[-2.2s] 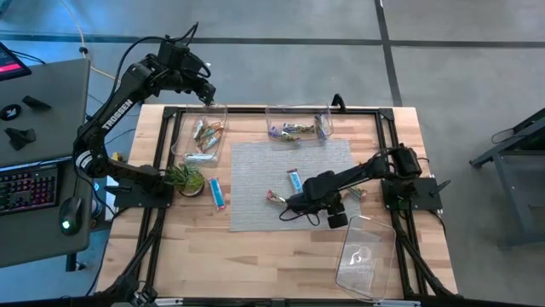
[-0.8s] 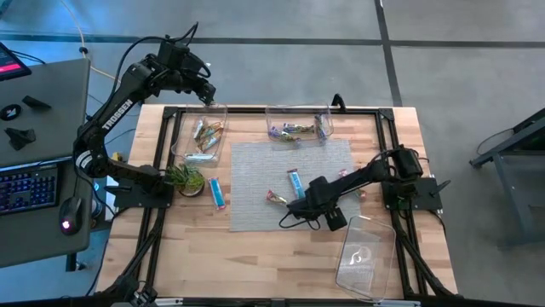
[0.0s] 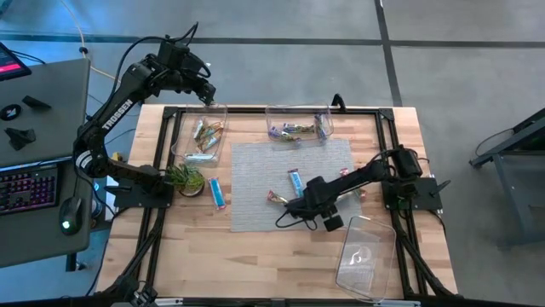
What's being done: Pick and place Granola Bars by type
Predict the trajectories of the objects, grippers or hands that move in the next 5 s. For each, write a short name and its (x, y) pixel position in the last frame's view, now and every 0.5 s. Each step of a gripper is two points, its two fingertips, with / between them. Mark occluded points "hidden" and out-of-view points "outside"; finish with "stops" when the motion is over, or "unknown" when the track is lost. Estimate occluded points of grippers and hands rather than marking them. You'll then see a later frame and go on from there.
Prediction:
light blue and tan granola bar: (336, 198) hidden hidden (215, 136) (212, 138) (209, 140) (207, 141) (208, 141) hidden hidden (209, 141)
robot's left gripper: (206, 82)/(212, 86) (206, 82)/(212, 86) (206, 82)/(212, 86) (206, 79)/(212, 84) (207, 75)/(214, 80) (207, 75)/(214, 80) (206, 78)/(212, 83) (221, 99)/(225, 104) (230, 143)/(233, 150) (244, 169)/(246, 177) (249, 178)/(249, 187)
robot's right gripper: (329, 206)/(327, 202) (307, 199)/(306, 198) (230, 163)/(230, 161) (216, 130)/(217, 128) (210, 128)/(211, 126) (212, 130)/(215, 126) (204, 141)/(206, 133) (248, 156)/(249, 149) (280, 168)/(280, 160) (288, 189)/(288, 181) (295, 201)/(294, 194)

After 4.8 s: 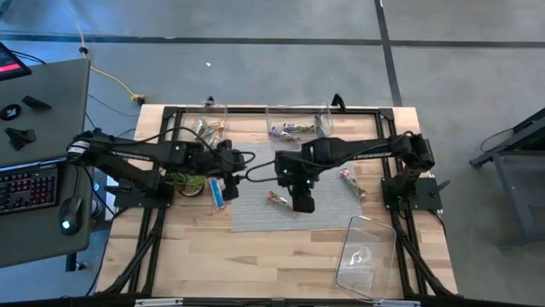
red and green granola bar: (353, 183) (353, 183) (353, 183) (353, 183) (353, 183) (353, 184) (353, 185) (351, 192) (348, 220) (362, 240) (365, 245)
robot's left gripper: (247, 167)/(248, 175) (267, 190)/(266, 198) (278, 192)/(277, 200) (271, 188)/(270, 196) stops
robot's right gripper: (294, 199)/(294, 192) (307, 197)/(306, 190) (313, 174)/(314, 166) (336, 179)/(340, 172) (354, 178)/(359, 173) (352, 185)/(357, 180) (354, 190)/(357, 187) (349, 186)/(351, 184) (353, 223)/(354, 221) (365, 248)/(367, 247) (365, 243)/(368, 240)

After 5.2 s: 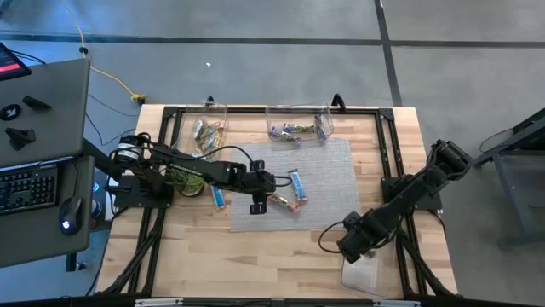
robot's left gripper: (272, 186)/(272, 194) (273, 194)/(273, 202) (280, 198)/(279, 206) (266, 195)/(264, 203) (227, 189)/(223, 196) (221, 196)/(215, 201) (231, 193)/(226, 198) (232, 194)/(229, 198) (243, 199)/(242, 199) (264, 209)/(264, 209) (267, 200)/(267, 200)
robot's right gripper: (363, 246)/(367, 243) (355, 235)/(360, 231) (311, 202)/(315, 196) (298, 193)/(301, 187) (297, 194)/(300, 188) (297, 196)/(300, 190) (297, 196)/(300, 190) (297, 196)/(300, 189) (298, 202)/(300, 195) (301, 214)/(302, 207) (293, 201)/(293, 194)

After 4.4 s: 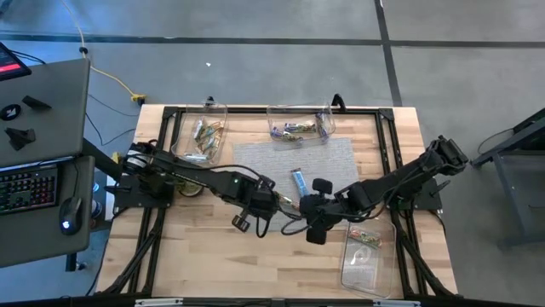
blue granola bar: hidden hidden (255, 206) (259, 212) (262, 218) (265, 216) (268, 214) (281, 224) hidden hidden hidden
robot's left gripper: (262, 207)/(262, 207) (269, 202)/(269, 202) (255, 211)/(255, 211) (256, 221)/(256, 221) (257, 222)/(257, 222) (267, 219)/(267, 219) (271, 207)/(268, 212) (265, 203)/(261, 211) (263, 198)/(260, 207) stops
robot's right gripper: (301, 215)/(302, 209) (295, 200)/(296, 193) (268, 209)/(268, 201) (266, 217)/(264, 209) (266, 222)/(263, 214) (266, 221)/(265, 219) (268, 220)/(267, 218) (285, 229)/(285, 228) (337, 243)/(337, 243) (370, 245)/(370, 245) (371, 251)/(373, 248)

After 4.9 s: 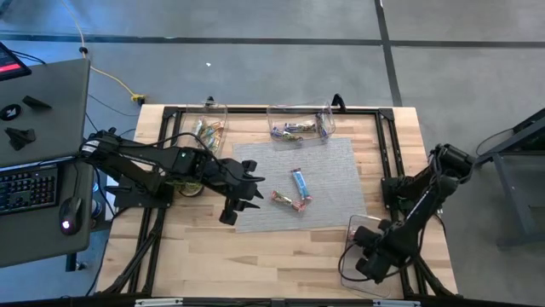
blue granola bar: (301, 185) (301, 185) (301, 185) (301, 185) (301, 185) (301, 185) hidden hidden hidden hidden (351, 254)
robot's left gripper: (263, 198)/(260, 207) (264, 195)/(261, 203) (269, 201)/(266, 209) (262, 201)/(261, 208) (247, 188)/(247, 196) (241, 178)/(242, 186) stops
robot's right gripper: (369, 251)/(370, 248) (374, 255)/(376, 252) (328, 227)/(329, 224) (305, 212)/(305, 211) (294, 183)/(297, 177) (294, 181)/(300, 176) (295, 182)/(301, 178) (296, 182)/(302, 177) (296, 181)/(299, 178) (297, 198)/(299, 196) (348, 259)/(348, 255)

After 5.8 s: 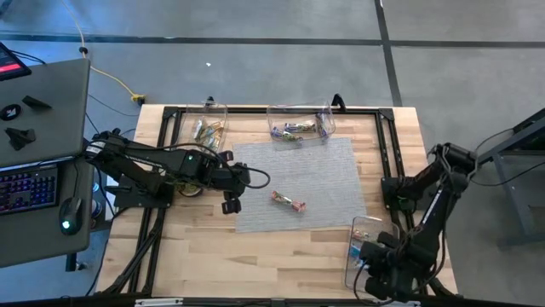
red and green granola bar: (288, 201) (288, 201) (288, 201) (288, 201) (288, 201) (288, 201) (288, 201) (287, 201) (288, 202) (300, 208) (307, 211)
robot's right gripper: (367, 270)/(368, 267) (360, 261)/(362, 258) (361, 248)/(364, 242) (366, 250)/(371, 242) (324, 218)/(328, 208) (295, 201)/(298, 192) (292, 198)/(295, 188) (280, 203)/(285, 193) (283, 206)/(286, 199) (282, 209)/(282, 206) (322, 231)/(322, 228)

